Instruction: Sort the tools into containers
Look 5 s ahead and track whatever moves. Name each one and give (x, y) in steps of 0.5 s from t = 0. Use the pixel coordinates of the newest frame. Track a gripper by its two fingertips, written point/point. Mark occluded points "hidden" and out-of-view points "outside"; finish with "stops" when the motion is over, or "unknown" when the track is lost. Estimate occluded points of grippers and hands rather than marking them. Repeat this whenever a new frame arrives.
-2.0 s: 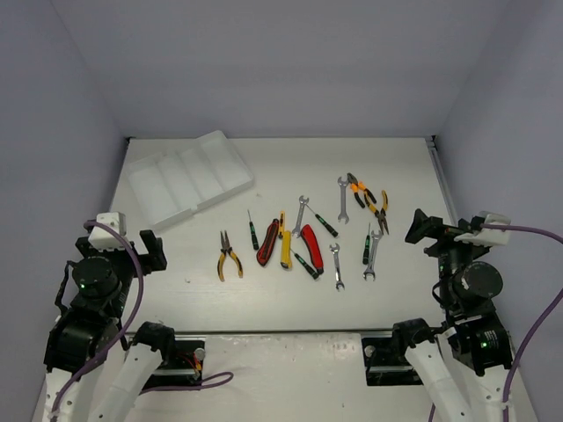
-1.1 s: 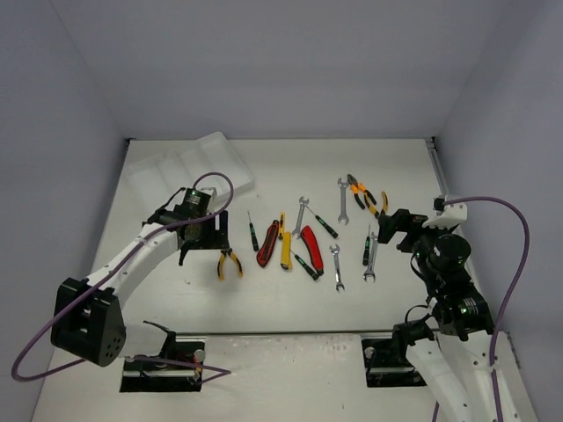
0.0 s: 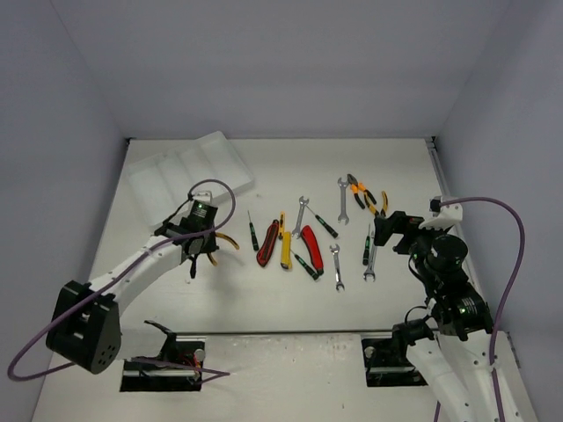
yellow-handled pliers: (212, 243) (158, 196) (154, 188) (154, 182) (155, 181) (153, 186) stops
robot's left gripper: (205, 244)/(210, 244) (145, 201)/(150, 201) (135, 197)/(140, 198) (139, 187)/(143, 188) (144, 185)/(151, 186) (140, 186)/(152, 187) (202, 163)/(226, 165) (231, 208)/(254, 214) (204, 214)/(229, 220) (198, 214)/(222, 219) (200, 216)/(224, 221)
robot's right gripper: (376, 217)/(411, 220) (376, 218)/(411, 220) (373, 221)/(408, 222) (373, 220)/(408, 222) (371, 221)/(406, 222) (371, 221)/(406, 222) (372, 220)/(407, 223) (365, 212)/(399, 218) (371, 202)/(395, 208) (384, 208)/(395, 211) (377, 213)/(392, 216)

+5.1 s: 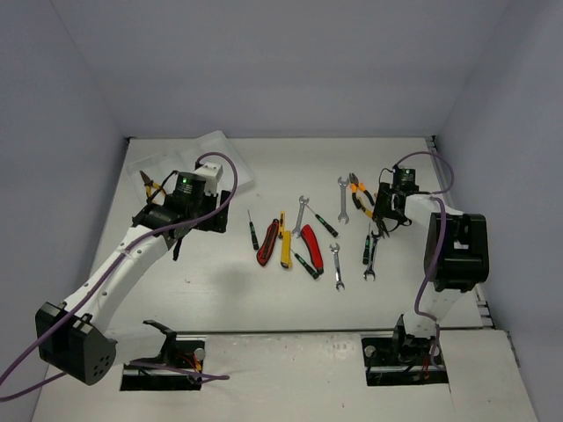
yellow-handled pliers: (375, 215) (375, 216) (375, 217) (375, 216) (373, 214) (367, 210) (359, 211) (344, 224) (326, 232) (318, 235) (318, 237)
green and black screwdriver: (367, 246) (367, 246) (367, 246) (367, 246) (364, 246) (356, 245) (350, 243) (347, 242) hidden hidden hidden
robot's right gripper: (377, 214)/(391, 217) (381, 202)/(397, 204) (376, 217)/(390, 219) (372, 225)/(386, 226) (373, 226)/(383, 226) (374, 224)/(380, 224) (364, 207)/(370, 206) (345, 229)/(351, 228) (325, 239)/(332, 237) (321, 246)/(328, 245) (313, 234)/(327, 232)

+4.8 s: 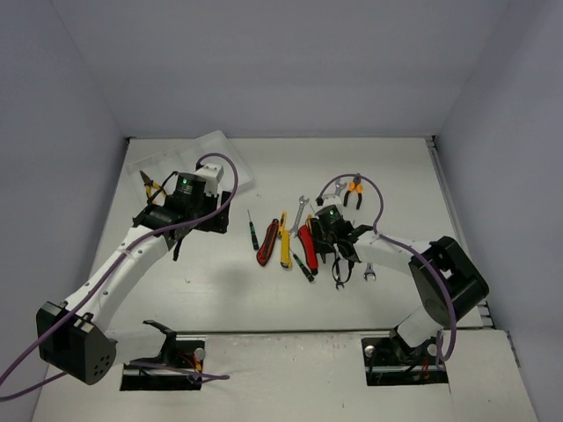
yellow-handled pliers: (318, 236) (319, 237) (320, 235) (317, 227) (298, 226) (284, 240) (277, 251) (275, 252) (271, 251) (233, 231) (200, 214)
robot's left gripper: (202, 216)/(226, 221) (202, 216)/(226, 221) (202, 216)/(226, 221) (204, 217)/(228, 222) (223, 216)/(244, 223) (241, 220)/(257, 228) (253, 232)/(263, 238) (258, 239)/(264, 243) (261, 244)/(264, 246) (245, 233)/(249, 234) (170, 206)/(175, 204)
robot's right gripper: (317, 244)/(329, 242) (314, 230)/(326, 229) (322, 227)/(328, 226) (320, 216)/(324, 215) (296, 212)/(300, 209) (274, 231)/(275, 227) (267, 243)/(268, 238) (264, 245)/(265, 241) (265, 246)/(266, 242) (270, 241)/(275, 221) (307, 216)/(322, 203)

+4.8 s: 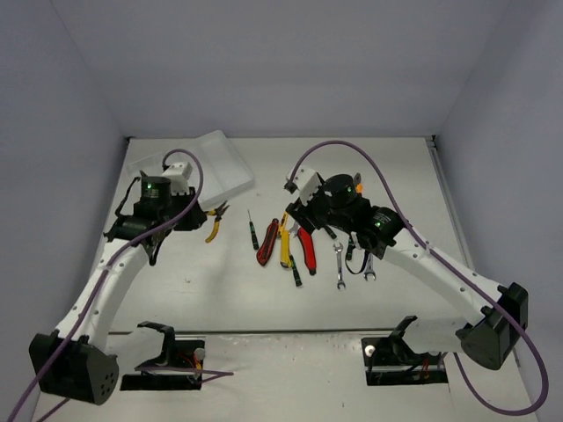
yellow-handled pliers: (212, 221) (186, 207) (159, 194) (154, 193) (157, 197) hidden (157, 197) stops
orange and black pliers: (354, 190) (354, 190) (354, 190) hidden hidden (354, 190) (352, 186) (331, 187) (303, 191) (281, 209) (280, 206)
robot's left gripper: (200, 217)/(205, 217) (130, 202)/(134, 198) (135, 197)/(138, 193) (141, 198)/(151, 188) (125, 188)/(144, 170) (161, 202)/(188, 195) (177, 229)/(205, 227) (195, 223)/(222, 224) (248, 212)/(272, 216) (263, 209)/(283, 210) (277, 211)/(280, 211)
robot's right gripper: (294, 215)/(307, 198) (314, 221)/(331, 210) (318, 220)/(335, 209) (319, 220)/(337, 209) (335, 205)/(354, 200) (359, 198)/(370, 199) (357, 195)/(360, 196) (360, 195)/(364, 196) (312, 195)/(316, 194) (290, 215)/(293, 213) (288, 215)/(291, 212)

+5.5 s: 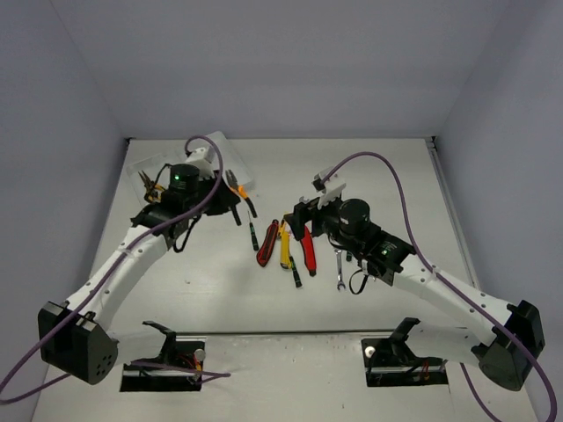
orange and black pliers: (238, 195) (172, 189) (154, 197) hidden hidden (155, 201) (155, 201) (155, 201) hidden hidden (155, 201)
red and black utility knife: (267, 243) (267, 243) (267, 243) (267, 243) (267, 243) (267, 242) (265, 237) (251, 204) (226, 164) stops
robot's left gripper: (234, 198)/(238, 198) (151, 184)/(154, 182) (151, 205)/(161, 200) (161, 179)/(185, 175) (251, 217)/(273, 225) (259, 238)/(277, 245) (264, 240)/(272, 244) (246, 186)/(256, 185) (226, 164)/(234, 160) (224, 168)/(237, 160) (252, 168)/(271, 164)
robot's right gripper: (286, 215)/(309, 201) (302, 225)/(327, 213) (313, 228)/(339, 216) (319, 229)/(345, 220) (325, 226)/(352, 220) (328, 229)/(354, 223) (329, 231)/(356, 224) (330, 231)/(357, 225) (329, 233)/(355, 227) (327, 234)/(353, 228) (335, 231)/(362, 226)

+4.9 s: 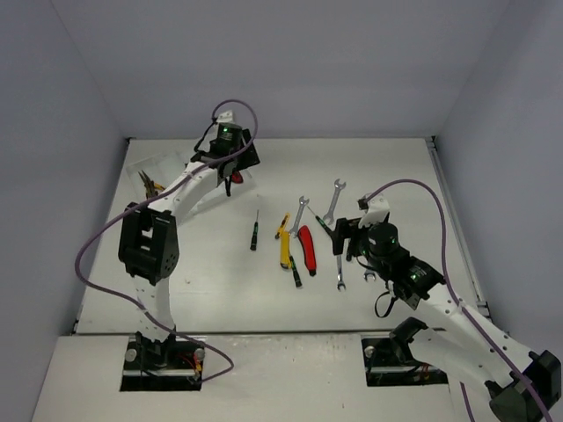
red utility knife: (308, 250) (308, 249) (307, 248) (305, 246) (241, 167) (225, 166) (219, 167) stops
robot's left gripper: (240, 165)/(259, 159) (294, 231)/(314, 234) (300, 247)/(315, 249) (300, 245)/(310, 245) (243, 172)/(251, 169) (221, 169)/(228, 165) (210, 162)/(229, 155) (267, 223)/(286, 225) (273, 249)/(289, 253) (281, 248)/(287, 249) (274, 240)/(280, 241)
robot's right gripper: (332, 232)/(359, 227) (347, 228)/(375, 228) (349, 231)/(376, 232) stops

